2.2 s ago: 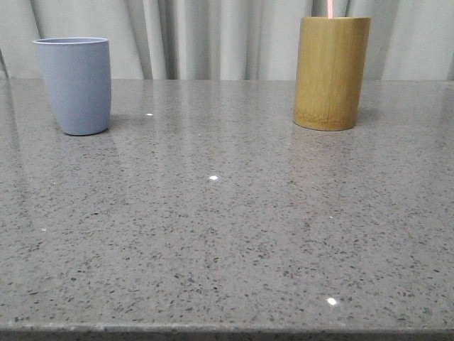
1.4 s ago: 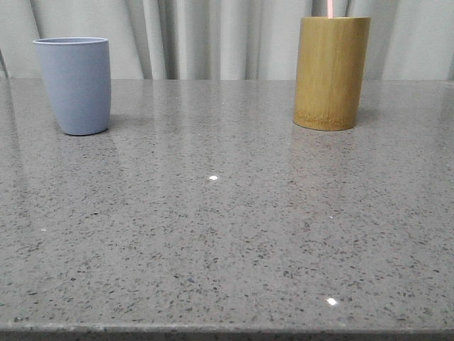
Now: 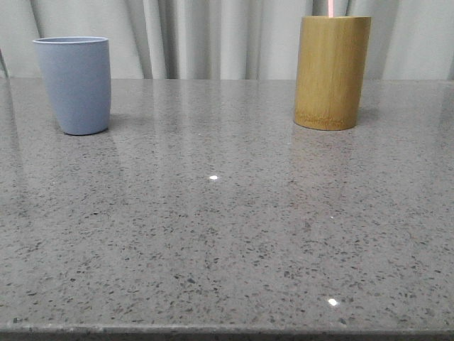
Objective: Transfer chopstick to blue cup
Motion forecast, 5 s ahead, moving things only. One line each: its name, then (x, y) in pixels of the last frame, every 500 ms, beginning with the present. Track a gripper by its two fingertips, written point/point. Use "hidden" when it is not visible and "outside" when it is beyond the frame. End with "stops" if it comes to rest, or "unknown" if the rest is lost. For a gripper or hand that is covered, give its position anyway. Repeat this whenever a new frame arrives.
blue cup: (77, 85) (77, 85) (77, 85) (77, 85) (77, 85) (77, 84) (120, 63) (154, 65) (183, 73) (212, 81) (212, 81)
black gripper: outside outside outside outside (26, 52)/(65, 46) (35, 59)/(51, 54) (82, 43)/(92, 37) (118, 41)/(132, 35) (150, 44)/(168, 37) (182, 47)/(204, 40) (143, 21)/(167, 19)

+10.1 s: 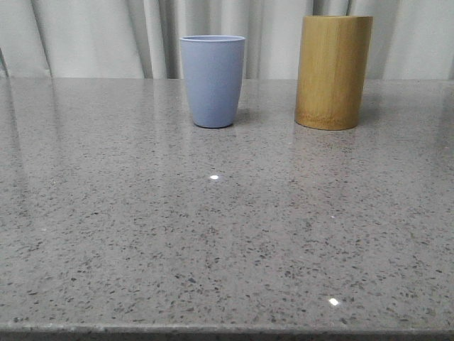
pink chopstick: hidden (209, 1) (206, 23) (205, 35) (204, 43) stops

